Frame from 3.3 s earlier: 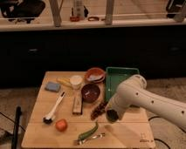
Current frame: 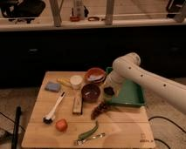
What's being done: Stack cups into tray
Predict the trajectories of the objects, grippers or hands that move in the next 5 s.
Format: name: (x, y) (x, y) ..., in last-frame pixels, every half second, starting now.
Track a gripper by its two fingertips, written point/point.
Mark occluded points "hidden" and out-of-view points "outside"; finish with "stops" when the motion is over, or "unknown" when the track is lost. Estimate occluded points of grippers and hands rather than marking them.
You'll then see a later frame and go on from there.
dark green cup: (108, 94) (107, 91) (107, 89) (111, 88) (114, 87) (117, 86) (119, 88) (121, 90) stops
robot gripper: (102, 88)/(115, 97) (101, 85)/(114, 94) (101, 83)/(113, 92) (105, 82)/(118, 91) (108, 81)/(121, 90) (112, 81)/(125, 89) (114, 82)/(126, 91) (116, 84)/(128, 93) (116, 85)/(129, 94) (115, 83)/(129, 93) (115, 79)/(131, 93)

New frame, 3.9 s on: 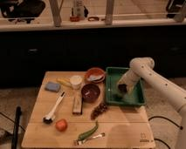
robot gripper: (117, 85)/(129, 94) (116, 83)/(128, 93) (115, 79)/(131, 93) (115, 78)/(132, 92) (117, 77)/(134, 91) (120, 76)/(135, 92) stops

